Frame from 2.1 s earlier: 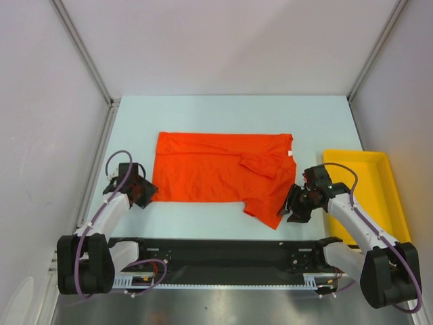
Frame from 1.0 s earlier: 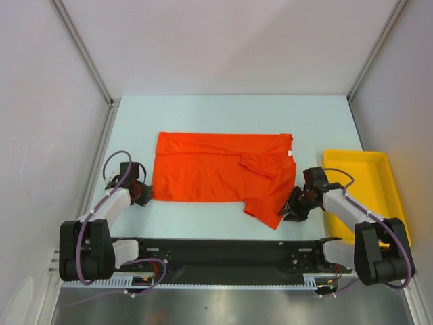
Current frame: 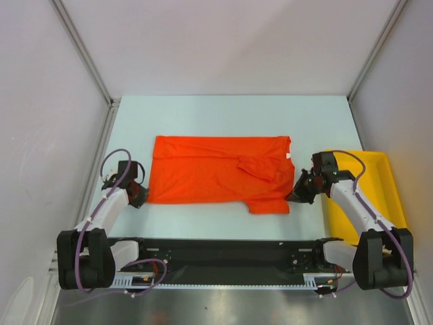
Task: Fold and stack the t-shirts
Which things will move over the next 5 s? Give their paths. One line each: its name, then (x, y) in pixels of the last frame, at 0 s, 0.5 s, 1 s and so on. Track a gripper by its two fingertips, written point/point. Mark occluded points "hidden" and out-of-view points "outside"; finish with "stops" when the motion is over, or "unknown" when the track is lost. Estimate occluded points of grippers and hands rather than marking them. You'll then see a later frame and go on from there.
orange t-shirt: (223, 172) (221, 163) (221, 159) stops
robot's left gripper: (144, 200)/(144, 200) (145, 173)/(145, 173) (148, 159)/(148, 159) (149, 158)/(149, 158) (150, 153)/(150, 153) (146, 152)/(154, 147) (146, 152)/(155, 146) (171, 161)/(178, 157) stops
robot's right gripper: (286, 199)/(286, 199) (285, 177)/(285, 177) (281, 165)/(281, 165) (280, 163)/(280, 163) (279, 161)/(279, 161) (279, 157)/(280, 158) (280, 155)/(288, 158) (263, 172)/(265, 172) (260, 169)/(261, 169) (256, 149)/(258, 149) (266, 145)/(273, 147)

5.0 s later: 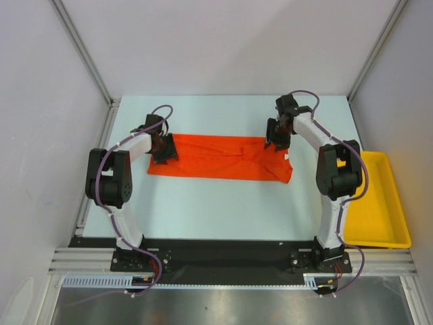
orange t-shirt: (221, 157) (221, 157) (221, 157) (221, 157) (221, 157) (221, 157) (221, 157) (221, 157) (221, 157) (223, 157) (232, 157)
robot's left gripper: (167, 162)/(177, 159) (162, 163)/(173, 159) (160, 166)/(169, 161) (160, 168)/(169, 162) (160, 167)/(169, 162) (146, 161)/(161, 153) (143, 185)/(152, 175) (146, 179)/(154, 170) (149, 171)/(151, 168) (152, 170)/(152, 170) (185, 192)/(185, 192)
robot's right gripper: (266, 148)/(276, 150) (277, 168)/(290, 171) (286, 174)/(289, 175) (286, 177)/(286, 177) (291, 171)/(291, 171) (288, 165)/(302, 169) (277, 166)/(283, 176) (281, 177)/(288, 187) (284, 176)/(291, 186) (286, 175)/(286, 175) (283, 138)/(283, 138)

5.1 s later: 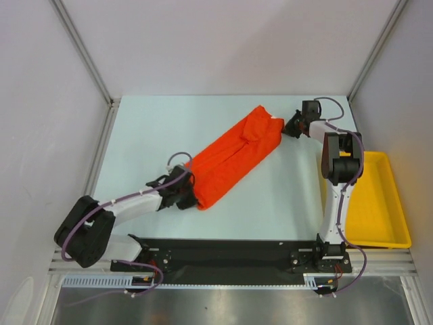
orange t-shirt: (234, 157) (238, 164) (238, 168) stops
robot's left gripper: (198, 204)/(198, 204) (245, 225)/(246, 225) (250, 221)/(264, 223) (208, 185)/(222, 182) (204, 202)/(214, 199) (204, 210)/(215, 206) (211, 218)/(213, 217) (207, 215)/(209, 214) (202, 219)/(210, 218) (208, 201)/(216, 200) (205, 203)/(214, 203)
robot's right gripper: (282, 132)/(282, 132) (264, 115)/(264, 115) (262, 113)/(268, 117) (272, 138)/(281, 143) (260, 207)/(265, 210) (257, 220)/(264, 223) (257, 224)/(259, 225) (261, 225)/(266, 227) (259, 219)/(268, 222) (238, 204)/(238, 204) (242, 217)/(243, 218)

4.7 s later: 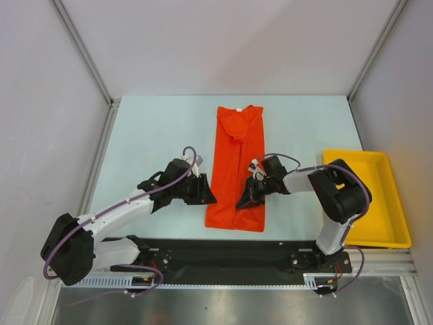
orange t-shirt: (238, 170) (238, 170) (238, 170) (238, 170) (239, 164) (239, 149) (239, 146) stops
robot's left gripper: (208, 201)/(216, 201) (204, 205)/(215, 205) (204, 215)/(213, 215) (205, 221)/(212, 220) (208, 223)/(208, 223) (224, 161)/(224, 161) (220, 148)/(220, 148) (221, 147)/(221, 147) (213, 144)/(222, 138) (211, 142)/(220, 140) (214, 142)/(220, 142)
robot's right gripper: (236, 208)/(236, 208) (242, 211)/(251, 213) (259, 223)/(267, 228) (257, 225)/(262, 228) (260, 226)/(260, 226) (259, 165)/(259, 165) (261, 152)/(261, 152) (262, 152)/(262, 152) (267, 139)/(272, 145) (271, 150)/(279, 156) (268, 150)/(273, 152)

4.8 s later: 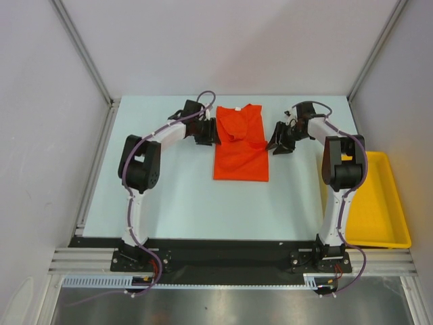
robot's left gripper: (213, 144)/(220, 144) (219, 142)/(225, 142) (216, 144)/(224, 143) (218, 143)/(224, 143) (221, 143)/(221, 143) (218, 144)/(218, 144) (215, 145)/(215, 145) (218, 132)/(223, 131) (244, 153)/(246, 152) (234, 151)/(238, 150) (223, 178)/(226, 178)
robot's right gripper: (266, 150)/(273, 153) (268, 149)/(273, 152) (267, 148)/(272, 151) (265, 145)/(271, 148) (265, 145)/(267, 146) (265, 142)/(265, 142) (264, 142)/(265, 143) (267, 137)/(271, 140) (254, 169)/(254, 169) (263, 174)/(264, 174) (262, 174)/(262, 175)

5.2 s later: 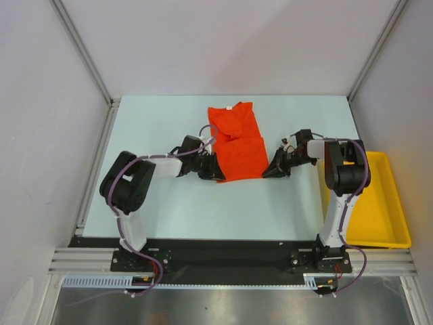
robot's left gripper: (222, 179)/(225, 179) (228, 170)/(231, 170) (224, 178)/(227, 177) (214, 172)/(220, 171) (202, 193)/(209, 189) (219, 190)/(222, 184) (236, 140)/(240, 137) (240, 124)/(241, 123) (236, 134)/(238, 132) (231, 140)/(232, 138) (215, 116)/(219, 110)
robot's right gripper: (262, 175)/(263, 176) (235, 172)/(236, 173) (259, 183)/(261, 185) (267, 177)/(275, 184) (271, 180)/(279, 188) (271, 176)/(278, 184) (267, 169)/(274, 176) (272, 167)/(279, 174) (275, 171)/(282, 178) (275, 173)/(282, 181) (273, 173)/(279, 183)

